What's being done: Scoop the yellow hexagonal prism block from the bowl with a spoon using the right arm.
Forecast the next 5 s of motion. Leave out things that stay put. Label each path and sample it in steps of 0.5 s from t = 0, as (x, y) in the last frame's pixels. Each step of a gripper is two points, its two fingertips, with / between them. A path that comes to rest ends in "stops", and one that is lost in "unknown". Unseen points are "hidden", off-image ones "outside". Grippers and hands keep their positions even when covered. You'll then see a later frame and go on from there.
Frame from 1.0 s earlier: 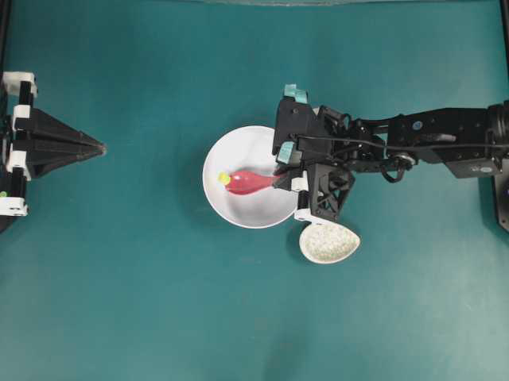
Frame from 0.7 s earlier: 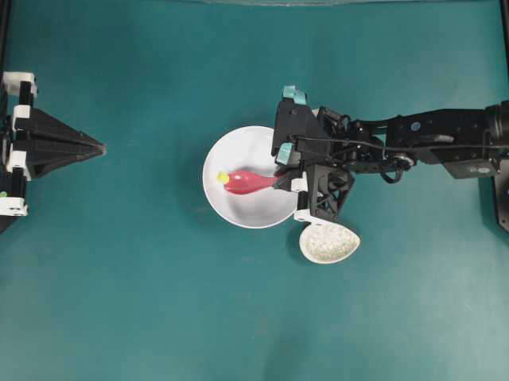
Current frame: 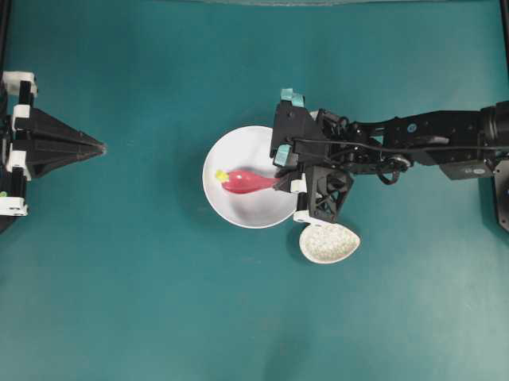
red spoon: (251, 182) (250, 182) (247, 180) (243, 179) (249, 177) (271, 174) (284, 177) (286, 180) (285, 181) stops
yellow hexagonal block: (222, 175) (223, 176) (244, 181) (264, 187) (265, 186) (265, 186) stops
right gripper: (274, 176)/(273, 187) (274, 176)/(273, 187) (272, 175)/(270, 186) (269, 173)/(267, 184) (275, 169)/(273, 180) (297, 164)/(296, 175) (307, 166)/(307, 177) (304, 169)/(303, 179) (299, 171)/(298, 181) (295, 172)/(294, 183) (292, 174)/(292, 184)

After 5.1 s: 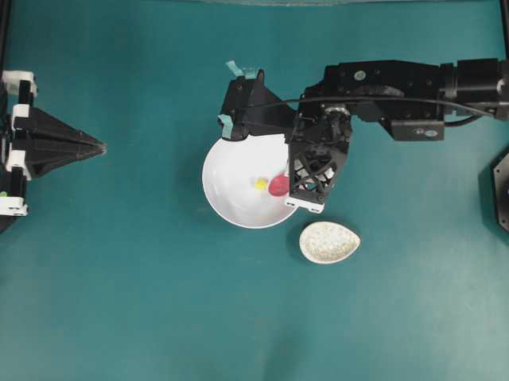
red spoon: (282, 184) (274, 183) (258, 180) (250, 178) (243, 176) (242, 175) (247, 170) (252, 156) (258, 145) (260, 140) (260, 140)
yellow hexagonal block: (261, 184) (254, 183) (234, 179) (228, 176) (226, 174) (230, 174) (233, 168) (238, 155) (242, 143) (245, 139) (244, 139)
right gripper: (292, 174)/(291, 184) (285, 174)/(284, 184) (273, 173)/(272, 183) (269, 171)/(268, 182) (266, 171)/(265, 182) (266, 170)/(265, 181) (270, 163)/(269, 175) (280, 149)/(279, 160) (289, 137)/(287, 148) (293, 132)/(291, 143) (293, 132)/(291, 143)

